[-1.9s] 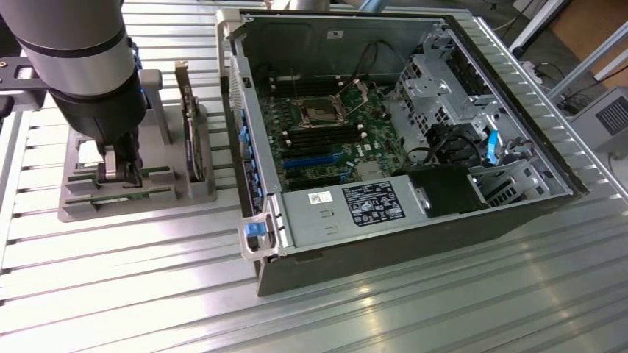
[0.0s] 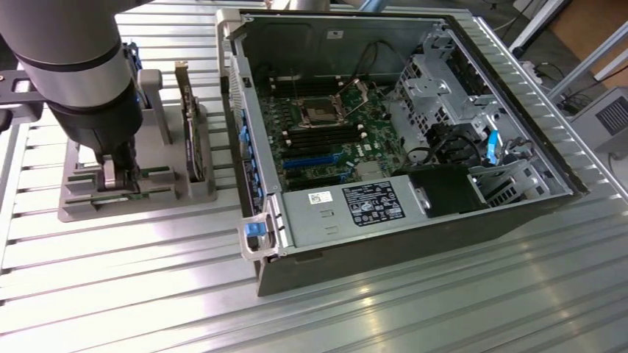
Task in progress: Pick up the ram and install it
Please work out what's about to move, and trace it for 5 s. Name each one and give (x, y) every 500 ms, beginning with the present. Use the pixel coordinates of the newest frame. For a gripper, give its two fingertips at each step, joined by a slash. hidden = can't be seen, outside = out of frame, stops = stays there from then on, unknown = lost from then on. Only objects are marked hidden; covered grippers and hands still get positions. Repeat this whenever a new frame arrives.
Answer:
black robot gripper: (128, 193)/(127, 182) (128, 194)/(127, 183) (125, 196)/(125, 185) (123, 199)/(122, 188) (123, 201)/(122, 190) (123, 203)/(122, 192) stops

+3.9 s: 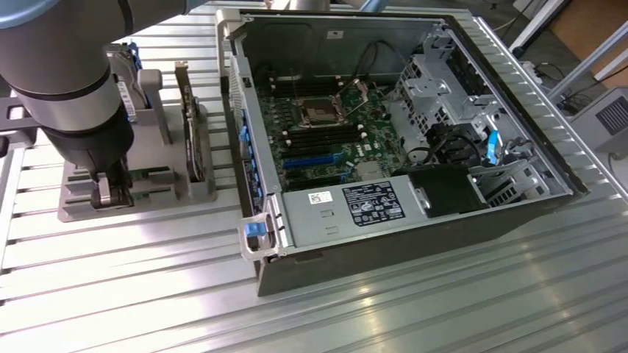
black robot gripper: (121, 205)/(120, 194) (121, 206)/(120, 195) (122, 205)/(121, 195) (122, 204)/(121, 195) (121, 202)/(120, 195) (121, 200)/(120, 195) (121, 199)/(120, 195) (121, 199)/(120, 195) (120, 198)/(119, 194) (118, 195)/(117, 191) (117, 193)/(116, 189)

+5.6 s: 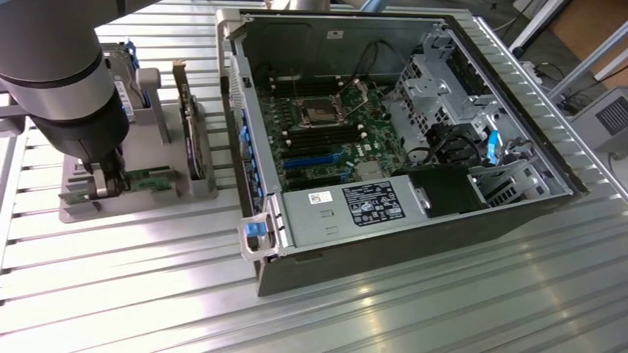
green RAM stick: (115, 190) (113, 188) (112, 186) (111, 184) (110, 182) (108, 180) (107, 178) (105, 176) (104, 175) stops
black robot gripper: (115, 190)/(114, 186) (113, 188)/(112, 184) (112, 186)/(111, 182) (111, 184)/(110, 180) (110, 182)/(109, 178) (109, 181)/(108, 177) (107, 179)/(106, 175) (106, 177)/(105, 173) (105, 175)/(104, 171) (104, 173)/(103, 169) (103, 171)/(102, 167)

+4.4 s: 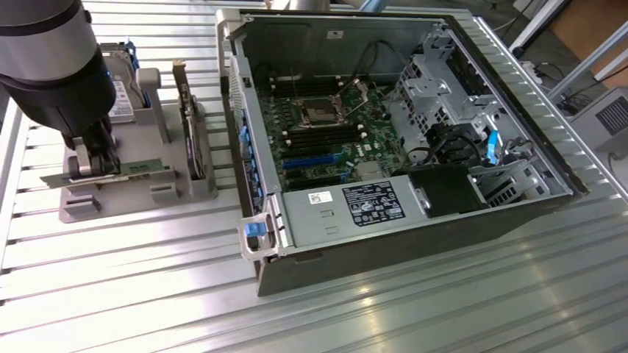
green RAM stick: (103, 174) (102, 171) (101, 169) (99, 168) (98, 166) (97, 165) (95, 163) (94, 160) (92, 158) (91, 156) (89, 153)
black robot gripper: (104, 174)/(103, 170) (103, 171)/(102, 167) (102, 169)/(101, 165) (101, 168)/(100, 164) (100, 166)/(99, 162) (99, 165)/(98, 161) (97, 163)/(96, 159) (96, 160)/(95, 156) (94, 158)/(93, 154) (93, 156)/(92, 152) (91, 153)/(90, 149)

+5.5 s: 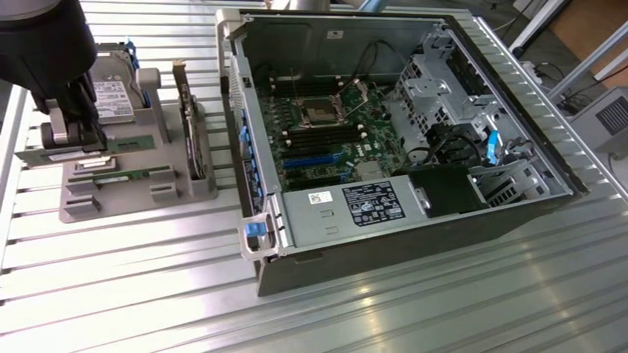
green RAM stick: (86, 151) (84, 148) (82, 144) (80, 141) (78, 138) (76, 136) (75, 134) (73, 131) (71, 128) (69, 125) (67, 123)
black robot gripper: (89, 150)/(88, 146) (87, 147)/(86, 143) (85, 144)/(84, 140) (83, 141)/(82, 137) (81, 138)/(80, 134) (79, 136)/(78, 132) (78, 134)/(77, 130) (76, 131)/(75, 127) (73, 128)/(72, 124) (71, 124)/(70, 120) (69, 121)/(68, 117)

